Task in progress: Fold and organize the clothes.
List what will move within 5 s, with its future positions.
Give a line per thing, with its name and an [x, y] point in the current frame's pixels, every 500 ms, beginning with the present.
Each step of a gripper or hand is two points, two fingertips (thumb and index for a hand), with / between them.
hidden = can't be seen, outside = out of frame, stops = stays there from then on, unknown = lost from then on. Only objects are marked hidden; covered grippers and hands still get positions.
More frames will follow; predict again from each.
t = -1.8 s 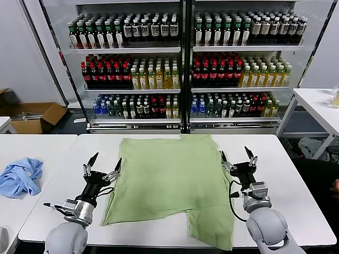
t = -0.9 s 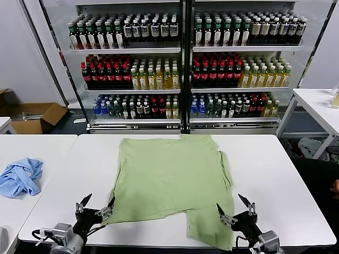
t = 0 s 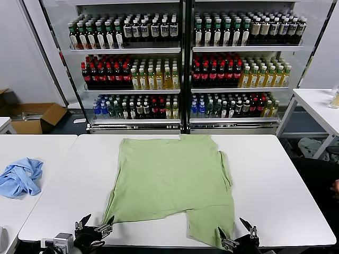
light green polo shirt: [174, 183] [173, 183] [173, 183] [174, 183] [174, 189] [173, 194] [172, 186] [172, 180] [171, 178] stops
robot's left gripper: [90, 215]/[113, 216] [97, 217]/[112, 218] [108, 216]/[110, 217] [108, 211]/[109, 211] [105, 223]/[106, 223] [102, 232]/[104, 232] [104, 206]/[106, 206] [106, 191]/[107, 192] [108, 187]/[109, 188] [110, 185]/[112, 185] [101, 185]/[115, 187]
robot's right gripper: [242, 221]/[221, 228] [234, 228]/[220, 232] [226, 226]/[224, 227] [233, 215]/[232, 216] [241, 229]/[239, 229] [239, 228]/[237, 229] [236, 198]/[235, 198] [228, 185]/[227, 186] [227, 181]/[226, 182] [225, 183]/[222, 183] [235, 182]/[221, 186]

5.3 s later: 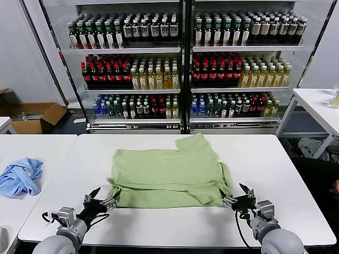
light green polo shirt: [171, 177] [171, 177] [171, 177] [171, 179] [170, 187] [169, 197] stops
human hand: [329, 190]/[333, 197] [329, 190]/[333, 197] [330, 190]/[335, 186] [330, 189]/[336, 193] [331, 192]/[336, 197] [331, 196]/[335, 199] [334, 198]/[337, 201] outside outside outside outside
robot's left gripper: [100, 188]/[119, 190] [99, 196]/[119, 198] [104, 200]/[114, 201] [109, 201]/[110, 201] [103, 210]/[104, 210] [99, 223]/[101, 224] [92, 203]/[107, 206] [89, 180]/[110, 184] [96, 166]/[114, 169] [99, 162]/[116, 165] [99, 164]/[116, 166]
robot's right gripper: [243, 187]/[223, 191] [240, 194]/[220, 198] [230, 196]/[221, 198] [230, 198]/[228, 198] [236, 208]/[234, 209] [237, 214]/[232, 215] [246, 193]/[228, 198] [227, 160]/[207, 163] [216, 142]/[199, 146] [213, 146]/[197, 148] [211, 146]/[195, 149]

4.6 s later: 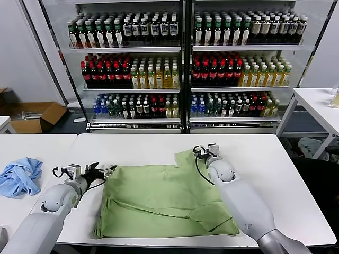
light green polo shirt: [168, 199] [168, 199] [168, 199] [168, 198] [168, 201] [168, 204] [168, 207] [167, 210] stops
robot's left gripper: [99, 163]/[115, 165] [100, 164]/[116, 167] [107, 167]/[114, 168] [111, 167]/[112, 167] [108, 167]/[109, 167] [108, 173]/[109, 174] [107, 181]/[108, 181] [107, 185]/[108, 185] [108, 191]/[109, 191] [98, 185]/[108, 187] [92, 194]/[111, 194]
robot's right gripper: [212, 146]/[196, 149] [210, 146]/[195, 149] [205, 148]/[198, 149] [204, 146]/[203, 146] [208, 147]/[207, 147] [220, 160]/[219, 160] [228, 173]/[227, 173] [230, 187]/[229, 187] [230, 199]/[229, 199] [236, 197]/[225, 199] [243, 200]/[221, 202]

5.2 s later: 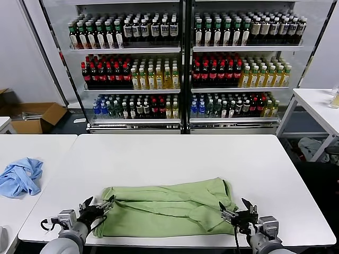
light green polo shirt: [167, 210] [167, 210] [167, 211] [129, 207] [129, 205] [140, 204] [146, 203] [149, 203] stops
robot's left gripper: [93, 197]/[113, 195] [102, 200]/[114, 198] [111, 200]/[113, 200] [76, 188]/[78, 188] [77, 178]/[78, 178] [126, 179]/[127, 178] [149, 180]/[150, 180] [162, 178]/[166, 177] [152, 173]/[166, 169] [110, 190]/[129, 186] [106, 193]/[125, 192]
robot's right gripper: [244, 200]/[222, 202] [243, 201]/[221, 203] [241, 201]/[220, 204] [242, 196]/[220, 199] [249, 189]/[226, 191] [255, 187]/[232, 189] [255, 188]/[233, 190] [254, 188]/[231, 190] [244, 185]/[222, 187] [241, 182]/[219, 185] [245, 184]/[222, 186]

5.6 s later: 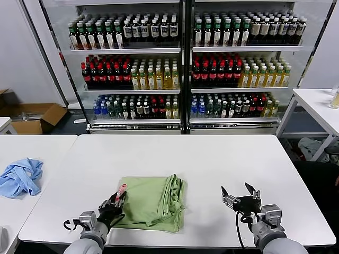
light green polo shirt: [150, 203] [140, 202] [100, 197] [85, 192] [125, 194] [143, 198] [149, 201] [149, 201] [149, 200] [149, 199] [173, 194]
robot's left gripper: [115, 195]/[125, 194] [122, 195]/[123, 195] [79, 182]/[80, 181] [66, 166]/[67, 166] [149, 178]/[150, 177] [168, 173]/[174, 172] [127, 167]/[146, 166] [89, 168]/[113, 169] [83, 170]/[107, 171] [84, 172]/[108, 172] [88, 170]/[112, 171]
robot's right gripper: [247, 184]/[225, 187] [248, 185]/[225, 187] [245, 183]/[222, 185] [248, 182]/[225, 185] [255, 183]/[232, 184] [256, 181]/[233, 183] [227, 181]/[206, 185] [192, 195]/[173, 200] [186, 197]/[173, 200] [182, 193]/[180, 193] [203, 180]/[201, 181]

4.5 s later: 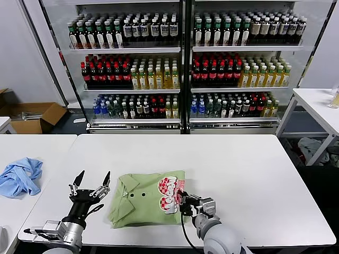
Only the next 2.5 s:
light green polo shirt: [149, 199] [173, 194] [187, 191] stops
robot's left gripper: [84, 172]/[108, 172] [88, 170]/[112, 171] [94, 164]/[119, 169] [91, 156]/[115, 165] [96, 152]/[119, 160] [98, 150]/[121, 157]
robot's right gripper: [182, 193]/[180, 193] [203, 180]/[201, 181] [220, 180]/[218, 180] [245, 163]/[230, 165] [264, 150]/[242, 154] [267, 147]/[244, 152]

